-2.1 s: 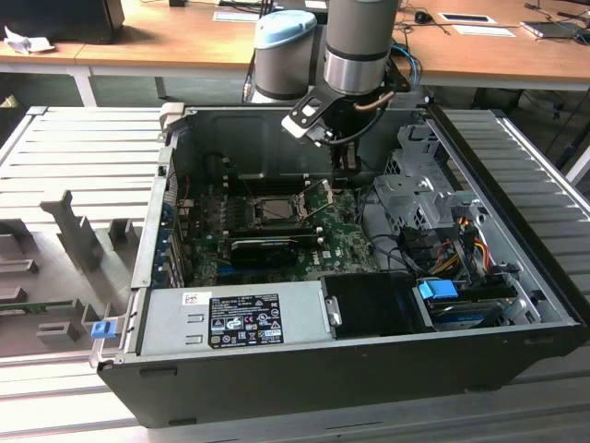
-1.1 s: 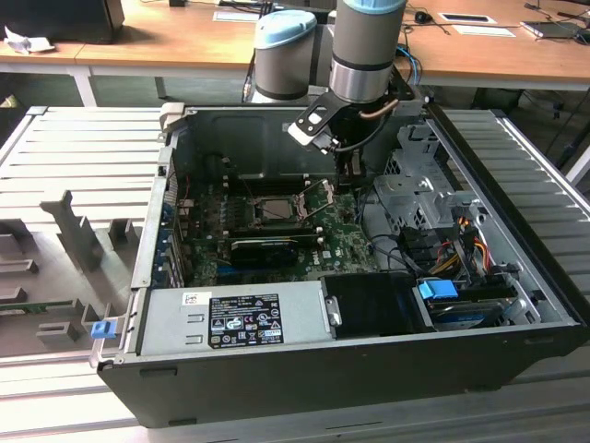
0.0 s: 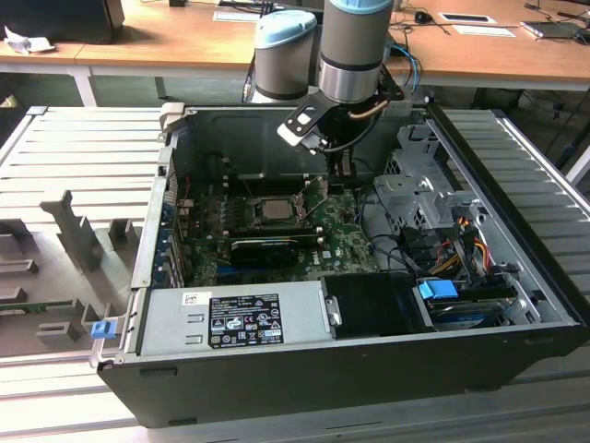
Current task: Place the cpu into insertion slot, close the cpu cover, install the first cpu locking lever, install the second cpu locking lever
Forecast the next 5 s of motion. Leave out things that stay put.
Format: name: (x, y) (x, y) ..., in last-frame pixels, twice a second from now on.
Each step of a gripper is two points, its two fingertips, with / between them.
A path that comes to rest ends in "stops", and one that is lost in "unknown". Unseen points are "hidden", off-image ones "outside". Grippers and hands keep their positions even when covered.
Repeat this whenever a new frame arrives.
metal CPU socket cover: (313, 197) (310, 196) (308, 195) (305, 193) (301, 193) (297, 193) (277, 209) stops
gripper: (342, 200)/(342, 200) (339, 200)/(339, 200) (334, 200)/(334, 200) (328, 201)/(328, 200) (322, 201)/(322, 201) (311, 202)/(311, 202) (308, 206)/(308, 206) (305, 208)/(305, 208) (300, 209)/(300, 208) (291, 209)/(291, 209) (286, 210)/(286, 209)

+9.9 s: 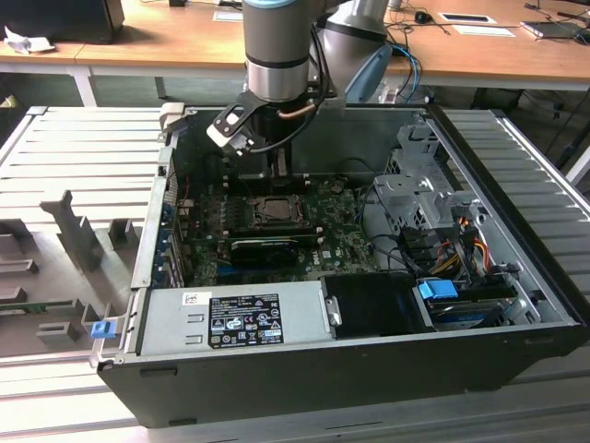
gripper: (286, 202)/(286, 201) (286, 195)/(286, 195) (287, 188)/(286, 188) stops

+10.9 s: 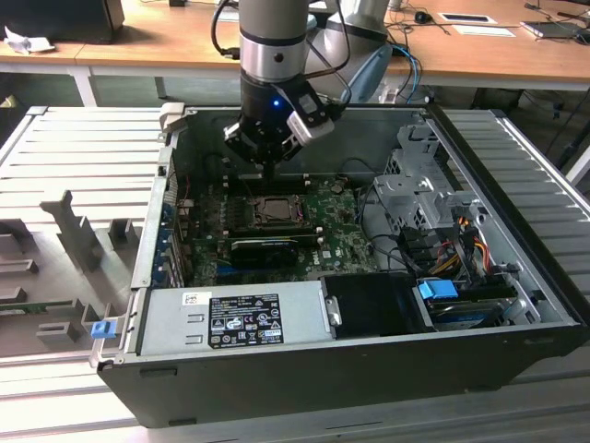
gripper: (274, 188)/(274, 188) (274, 189)/(274, 189) (272, 189)/(271, 189) (265, 189)/(264, 189) (256, 190)/(256, 190) (249, 191)/(249, 191) (241, 191)/(240, 191) (235, 190)/(235, 190) stops

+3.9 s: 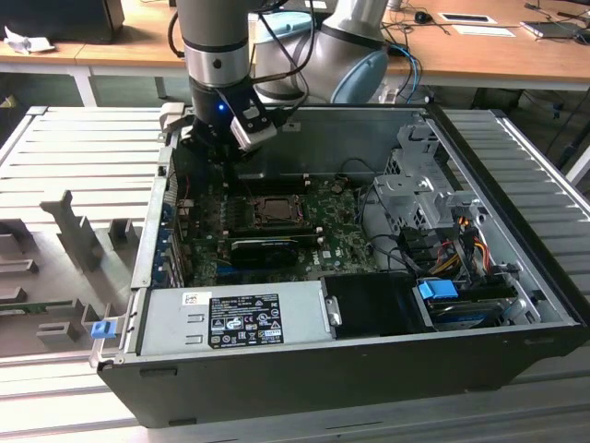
gripper: (235, 187)/(234, 187) (235, 187)/(234, 187) (235, 186)/(234, 186) (235, 185)/(234, 185) (235, 184)/(234, 184) (235, 184)/(235, 184) (239, 184)/(238, 184) (243, 184)/(242, 184) (248, 183)/(248, 183) (253, 183)/(252, 183) (257, 183)/(257, 184)

